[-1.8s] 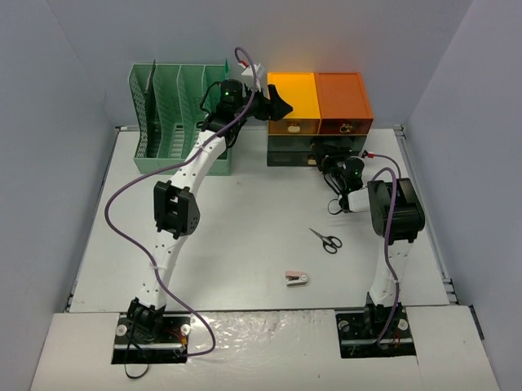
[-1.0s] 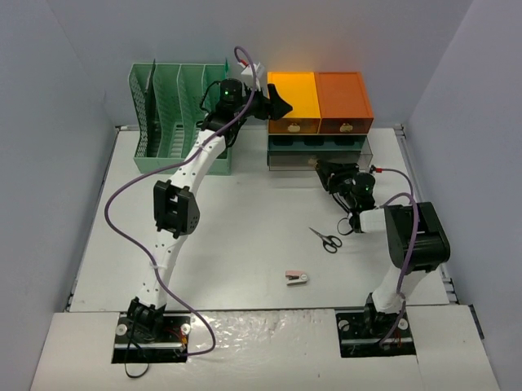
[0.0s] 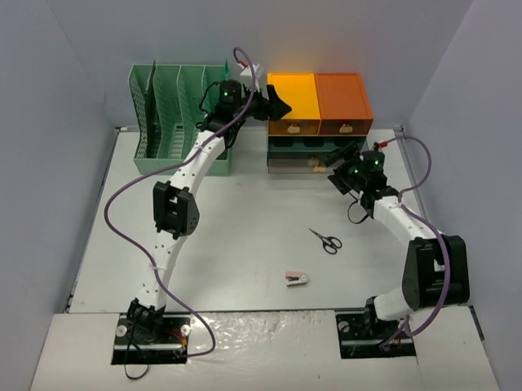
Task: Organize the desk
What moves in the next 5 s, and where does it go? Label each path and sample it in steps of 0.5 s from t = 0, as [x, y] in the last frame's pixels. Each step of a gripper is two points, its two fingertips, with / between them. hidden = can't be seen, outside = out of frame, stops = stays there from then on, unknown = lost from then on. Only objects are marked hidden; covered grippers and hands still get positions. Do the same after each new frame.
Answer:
left gripper: [292, 108]/[289, 112] [292, 108]/[289, 112] [290, 108]/[287, 111] [289, 108]/[286, 112] [288, 108]/[285, 112] [284, 116]/[281, 119] [282, 121]/[279, 124] [281, 122]/[279, 125] stops
right gripper: [328, 178]/[324, 162] [329, 204]/[312, 202] [321, 266]/[297, 266] [316, 276]/[299, 279] [308, 279]/[288, 282] [306, 282]/[290, 286] [307, 286]/[292, 290] [305, 290]/[292, 294] [301, 293]/[288, 298] [295, 292]/[284, 297] [287, 286]/[278, 290]

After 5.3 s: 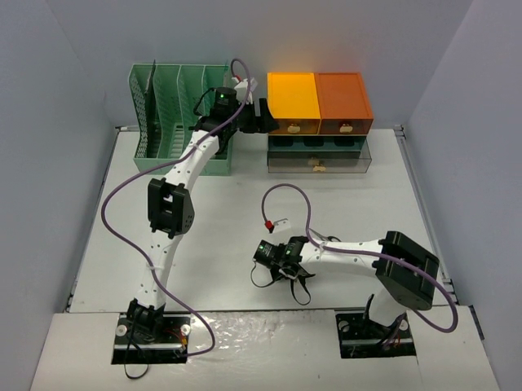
right gripper: [283, 279]/[274, 280] [289, 282]/[277, 284] [293, 284]/[280, 287] [291, 284]/[280, 287] [287, 281]/[279, 283] [279, 254]/[270, 254] [295, 202]/[287, 200] [314, 153]/[307, 150] [318, 151]/[311, 147] [321, 150]/[312, 146] [322, 152]/[305, 145]

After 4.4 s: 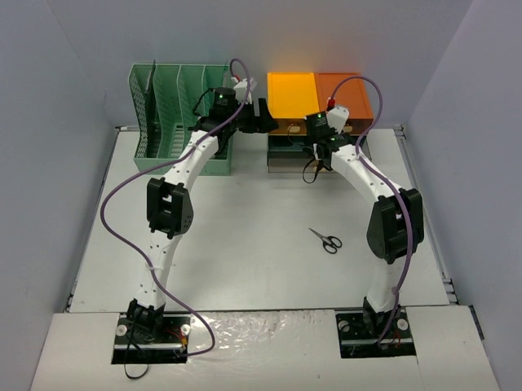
left gripper: [279, 125]/[277, 128] [279, 125]/[277, 128] [279, 125]/[277, 128] [279, 125]/[277, 128] [280, 126]/[277, 128] [280, 121]/[278, 124] [282, 115]/[280, 118] [284, 112]/[281, 115] [284, 112]/[282, 115] [288, 107]/[285, 111] [294, 106]/[290, 109]
right gripper: [321, 150]/[313, 146] [322, 152]/[306, 145] [323, 155]/[300, 146] [327, 171]/[305, 165] [320, 197]/[301, 195] [312, 183]/[293, 183] [311, 179]/[290, 180] stops

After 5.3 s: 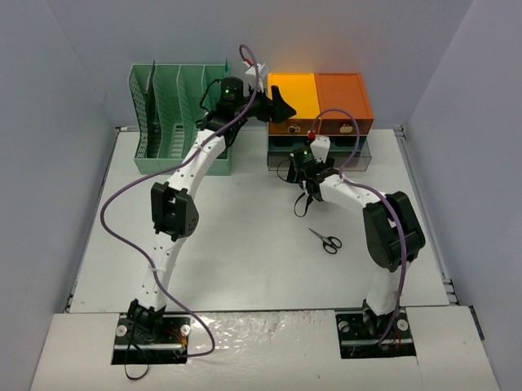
translucent drawer with green interior: [318, 148] [318, 146] [316, 130] stops
translucent drawer with dark interior: [314, 146] [314, 146] [314, 146] [314, 146] [314, 146] [314, 146] [314, 146] [314, 148] [315, 162] [316, 170] [316, 168]
right gripper: [309, 178]/[288, 179] [308, 174]/[287, 175] [312, 155]/[290, 156] [316, 160]/[295, 161] [321, 177]/[308, 171] [321, 187]/[314, 172] [318, 184]/[313, 168] [314, 170]/[314, 163] [313, 178]/[314, 174] [314, 188]/[314, 181] [316, 198]/[308, 179]

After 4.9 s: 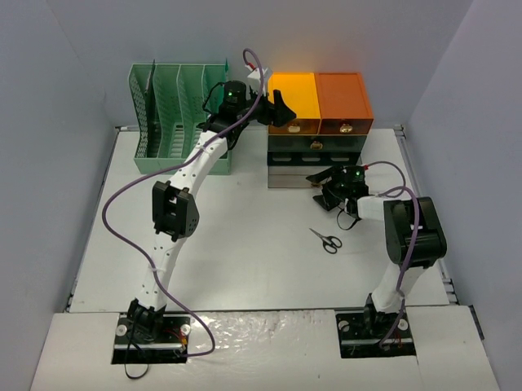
right gripper: [313, 198]/[306, 178] [336, 197]/[320, 181] [347, 229]/[323, 226] [344, 236]/[319, 236] [340, 243]/[318, 244] [337, 244]/[315, 245] [333, 246]/[311, 246] [330, 248]/[308, 248] [325, 251]/[312, 250] [323, 250]/[314, 249] [322, 248]/[315, 247]

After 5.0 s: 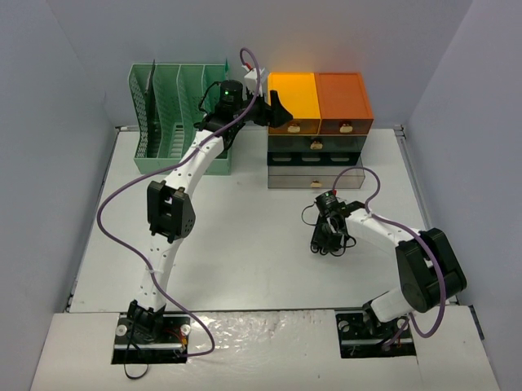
black-handled scissors: [321, 240] [321, 240] [317, 218] [313, 193] [318, 158] [315, 151] [314, 157] [313, 163] [312, 171] stops
right gripper: [322, 248]/[315, 247] [322, 248]/[315, 247] [317, 229]/[310, 226] [311, 207]/[304, 203] [312, 170]/[307, 165] [312, 160]/[309, 155] [310, 165]/[307, 160] [308, 169]/[305, 164] [308, 176]/[304, 169] [309, 180]/[306, 165] [309, 179]/[304, 161]

